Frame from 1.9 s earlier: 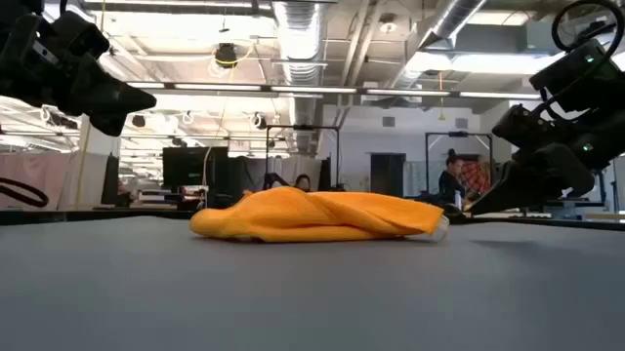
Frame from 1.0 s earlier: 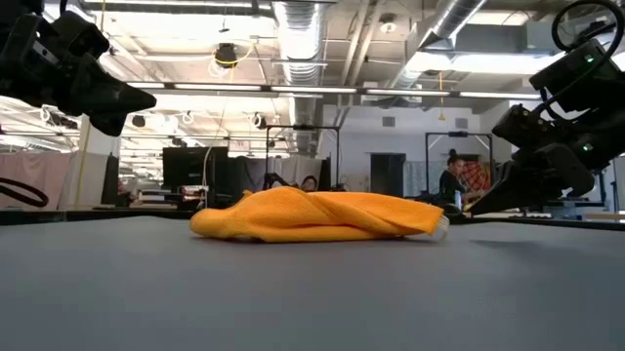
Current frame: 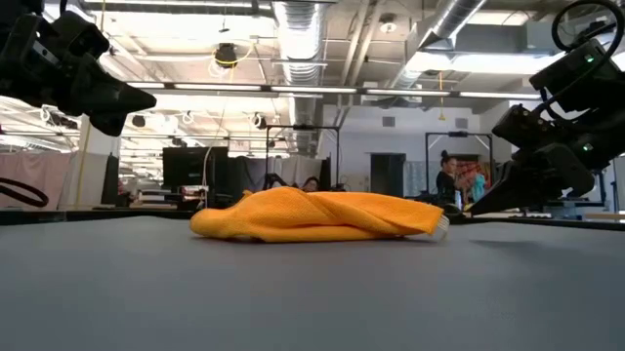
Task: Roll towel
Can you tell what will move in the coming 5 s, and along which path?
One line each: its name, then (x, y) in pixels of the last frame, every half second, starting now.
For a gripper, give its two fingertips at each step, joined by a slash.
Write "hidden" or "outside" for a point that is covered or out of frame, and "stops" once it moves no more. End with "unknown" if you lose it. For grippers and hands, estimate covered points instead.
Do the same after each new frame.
orange towel: (314, 215) (314, 215) (314, 215) (314, 215) (314, 215) (314, 215) (309, 215) (303, 195) (281, 161) (304, 167) (311, 175)
left gripper: (156, 100)/(117, 136) (157, 100)/(115, 138) (157, 100)/(114, 141) (164, 100)/(109, 139) (167, 105)/(112, 136) (168, 112)/(117, 133) (167, 124)/(117, 138) (165, 130)/(115, 143) (164, 130)/(116, 144) (167, 113)/(122, 138) (190, 134)/(140, 148)
right gripper: (471, 214)/(464, 210) (469, 211)/(470, 209) (468, 209)/(475, 208) (422, 136)/(466, 151) (413, 163)/(443, 170) (416, 220)/(419, 212) (412, 227)/(407, 219) (355, 126)/(352, 123) (302, 24)/(298, 22) (302, 25)/(299, 23) (305, 39)/(302, 37)

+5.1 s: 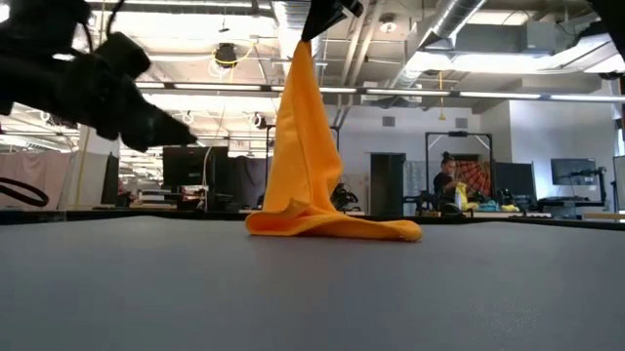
orange towel: (311, 175) (314, 178) (317, 180) (324, 178) (299, 151) (243, 123) (240, 152) (245, 195) (238, 215) (218, 205) (223, 214)
left gripper: (195, 140)/(145, 151) (253, 184)/(232, 179) (289, 214)/(292, 204) (280, 168)/(282, 163) (233, 57)/(236, 55) (182, 2)/(186, 1) (148, 28)/(152, 24) (93, 83)/(99, 80) (81, 128)/(85, 124) (122, 154)/(124, 150) (125, 167)/(127, 163)
right gripper: (306, 42)/(302, 39) (316, 49)/(313, 47) (325, 56)/(321, 54) (344, 69)/(340, 67) (370, 76)/(366, 74) (367, 69)/(363, 67) (376, 96)/(371, 93) (406, 128)/(401, 124) (406, 156)/(401, 153) (368, 180)/(364, 178) (369, 201)/(364, 198)

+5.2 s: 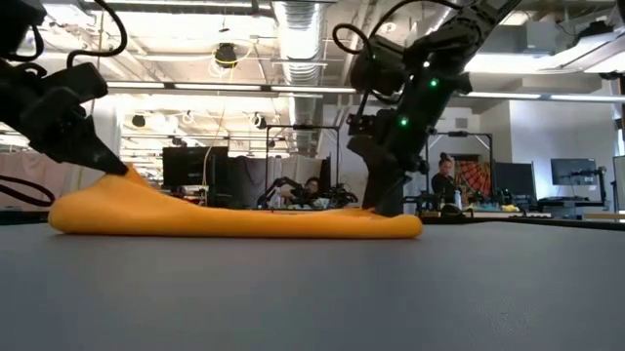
orange towel: (225, 218) (225, 217) (225, 218) (232, 223) (232, 223) (232, 223) (232, 223) (233, 224) (234, 224) (257, 208) (298, 174)
left gripper: (126, 173)/(128, 169) (128, 174)/(130, 171) (129, 174)/(131, 170) (135, 162)/(125, 163) (158, 121)/(100, 129) (144, 162)/(124, 164) (130, 203)/(147, 199) (119, 215)/(133, 205) (108, 226)/(118, 212) (153, 170)/(159, 161) (217, 120)/(221, 117)
right gripper: (369, 210)/(364, 207) (374, 213)/(369, 210) (372, 213)/(366, 209) (374, 209)/(367, 205) (374, 182)/(370, 177) (387, 199)/(383, 190) (399, 215)/(395, 202) (401, 225)/(396, 211) (402, 234)/(397, 220) (404, 199)/(400, 191) (411, 147)/(407, 143)

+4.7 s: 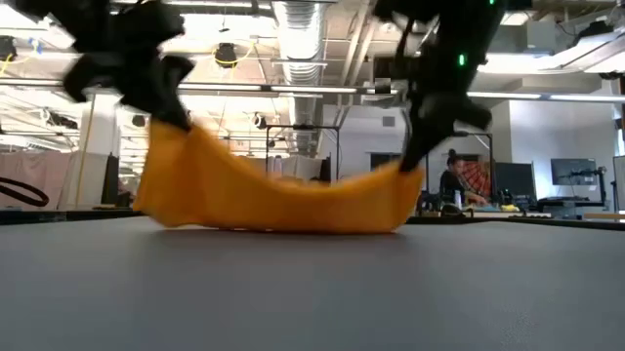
orange towel: (271, 197) (316, 159) (321, 178) (315, 213) (311, 240) (313, 240) (323, 242) (333, 243) (345, 236) (336, 249) (328, 249)
left gripper: (186, 130)/(190, 125) (238, 114)/(242, 112) (219, 141)/(223, 138) (183, 177)/(187, 174) (152, 206)/(159, 201) (148, 200)/(165, 191) (169, 187)/(190, 183) (191, 173)/(215, 174) (185, 195)/(217, 195) (192, 225)/(233, 221) (156, 182)/(205, 182)
right gripper: (405, 173)/(401, 169) (414, 130)/(410, 126) (451, 145)/(445, 141) (494, 176)/(485, 171) (503, 201)/(492, 194) (400, 202)/(392, 197) (406, 205)/(398, 200) (412, 209)/(405, 204) (388, 146)/(378, 140) (405, 197)/(393, 186) (384, 191)/(372, 181)

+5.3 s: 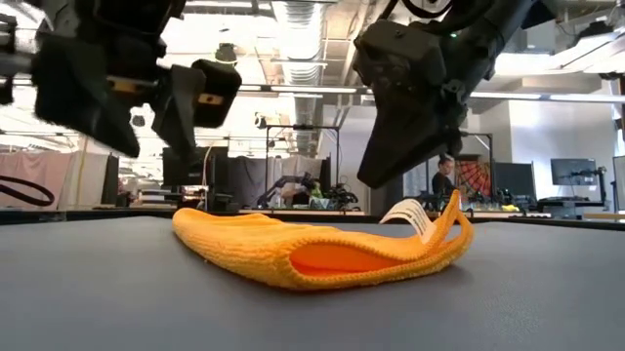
orange towel: (324, 250) (324, 250) (329, 253) (233, 247) (136, 242) (117, 241) (117, 241) (118, 242) (119, 246) (123, 247) (124, 247)
left gripper: (135, 156)/(188, 159) (192, 166)/(276, 152) (251, 300)/(303, 244) outside outside outside outside outside outside outside outside
right gripper: (372, 188)/(359, 177) (364, 180)/(351, 171) (378, 145)/(362, 132) (358, 151)/(342, 138) (338, 156)/(321, 144) (314, 188)/(303, 178) (290, 226)/(284, 220) (292, 232)/(286, 227) (308, 233)/(300, 228) (327, 221)/(319, 216) (309, 216)/(299, 209)

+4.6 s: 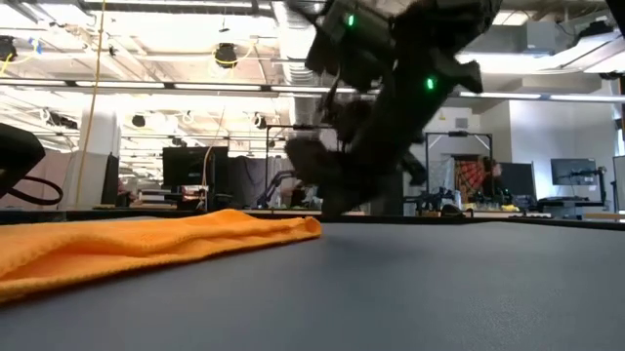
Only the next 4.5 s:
orange towel: (124, 247) (124, 247) (124, 247) (124, 247) (129, 242) (133, 239) (134, 237) (134, 236) (135, 232) (136, 229)
right gripper: (331, 218)/(323, 213) (304, 215)/(293, 208) (311, 220)/(302, 213) (312, 222)/(305, 217) (321, 230)/(311, 225) (318, 224)/(307, 220) (304, 203)/(294, 197) (304, 196)/(295, 189) (303, 201)/(294, 195) (303, 206)/(293, 200)

